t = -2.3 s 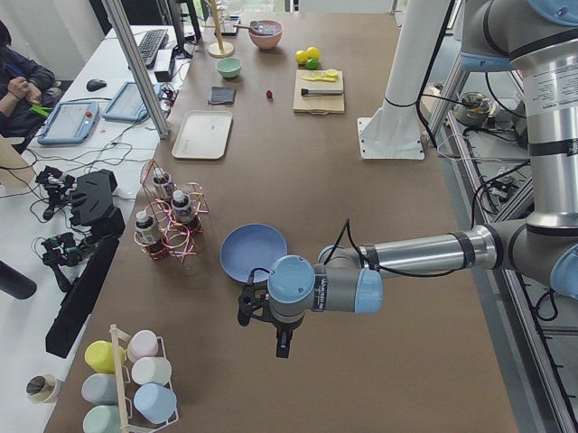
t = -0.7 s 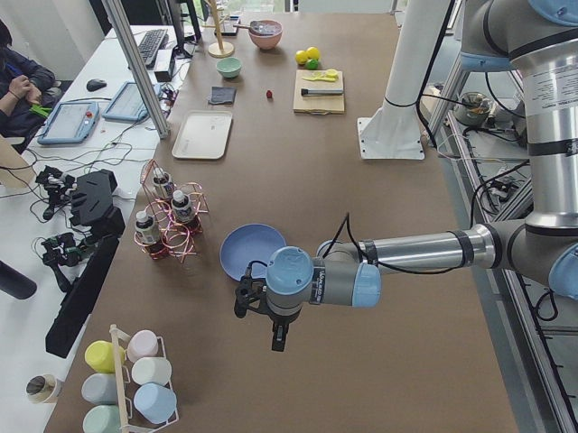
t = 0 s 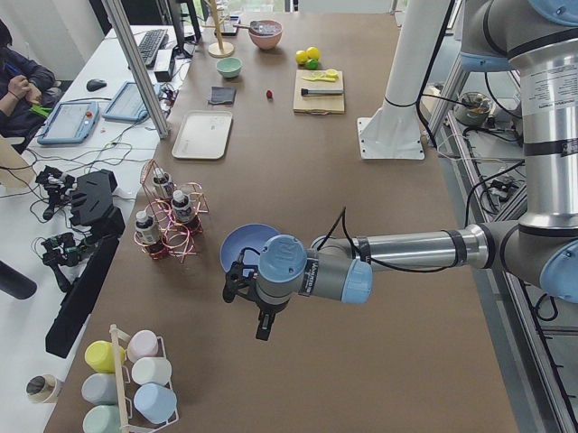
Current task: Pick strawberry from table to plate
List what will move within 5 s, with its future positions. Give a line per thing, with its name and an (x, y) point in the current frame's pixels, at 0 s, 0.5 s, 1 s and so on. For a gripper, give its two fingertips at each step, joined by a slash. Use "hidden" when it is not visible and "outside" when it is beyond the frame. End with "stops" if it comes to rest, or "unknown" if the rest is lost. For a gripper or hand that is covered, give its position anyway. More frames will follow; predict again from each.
blue plate: (254, 253) (254, 253) (254, 253) (254, 253) (254, 253) (254, 251) (255, 248) (255, 245) (256, 214) (257, 168) (267, 151)
robot's left gripper: (263, 331)/(271, 298) (243, 319)/(254, 286) (214, 296)/(230, 267) (221, 299)/(231, 270) (238, 299)/(245, 273) (244, 299)/(250, 276) (247, 294)/(252, 276) (249, 280)/(249, 278) (245, 244)/(245, 243) (254, 196)/(254, 195) (267, 164)/(267, 163)
robot's right gripper: (295, 10)/(294, 2) (289, 9)/(287, 2) (281, 9)/(277, 3) (275, 25)/(273, 18) (275, 31)/(272, 24) (275, 31)/(272, 24) (275, 31)/(272, 24) (274, 31)/(272, 24) (273, 38)/(271, 30) (274, 42)/(273, 35) (274, 43)/(273, 36)

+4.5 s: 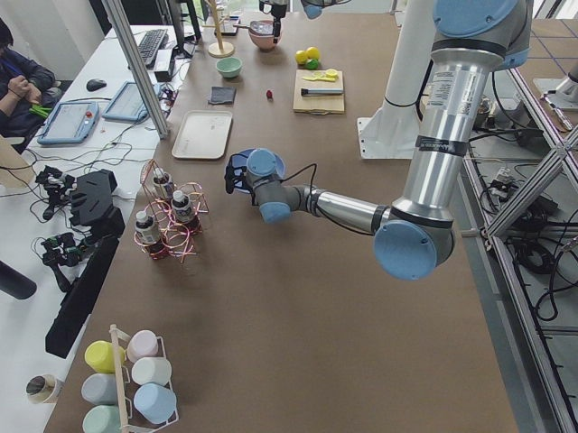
blue plate: (256, 169) (267, 151) (276, 135) stops
robot's left gripper: (254, 197)/(254, 196) (267, 164)/(267, 163) (277, 153)/(277, 152) (277, 156)/(277, 149) (263, 170)/(265, 151) (248, 199)/(253, 177) (249, 206)/(254, 184) stops
robot's right gripper: (274, 42)/(273, 35) (274, 43)/(273, 36) (274, 44)/(273, 37) (271, 52)/(270, 44) (268, 70)/(268, 62) (266, 84)/(267, 75) (263, 95)/(265, 86) (265, 98)/(267, 89) (263, 95)/(264, 85) (264, 96)/(264, 87) (267, 97)/(268, 90)

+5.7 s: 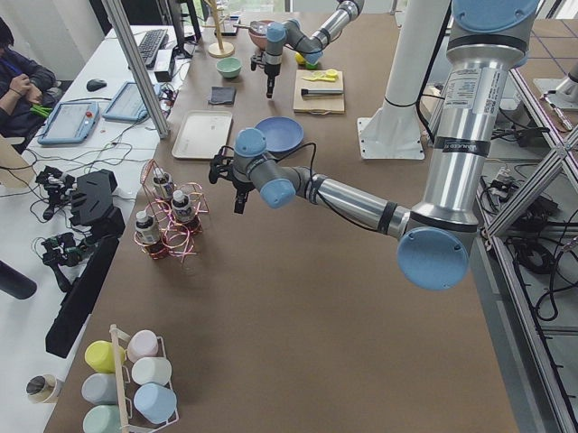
red strawberry: (269, 94) (271, 101) (273, 108) (276, 117) (281, 129) (280, 133) stops
robot's left gripper: (240, 211)/(246, 188) (218, 241)/(228, 215) (220, 281)/(230, 250) (254, 316)/(260, 284) (263, 328)/(267, 295) stops
robot's right gripper: (268, 97)/(269, 93) (267, 98)/(267, 95) (268, 106)/(269, 102) (276, 121)/(277, 117) (280, 132)/(281, 128) (279, 135)/(280, 131) (278, 136)/(279, 131) (277, 137)/(279, 129) (269, 128)/(273, 116) (264, 91)/(266, 79) (260, 50)/(258, 39)

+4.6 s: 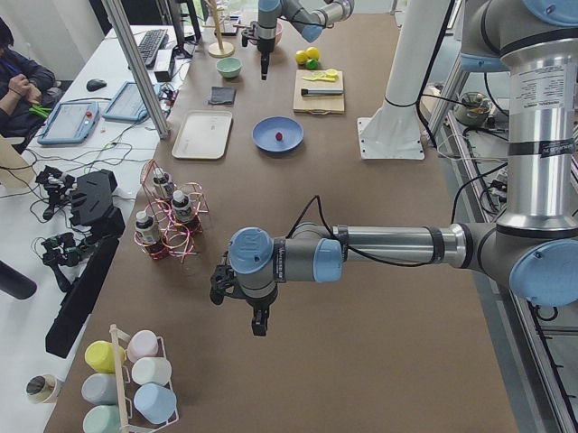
robot's left gripper: (263, 328)/(268, 295) (263, 328)/(267, 294) (262, 328)/(267, 294) (262, 327)/(267, 294) (263, 329)/(268, 295) (264, 332)/(268, 298) (264, 331)/(268, 298) (264, 331)/(268, 298) (265, 333)/(269, 300) (269, 336)/(272, 302) (274, 340)/(277, 306)
robot's right gripper: (263, 80)/(263, 68) (261, 40)/(258, 29) (275, 13)/(270, 2) (290, 6)/outside (293, 8)/outside (293, 9)/outside (293, 9)/(291, 0) (293, 9)/(291, 0) stops

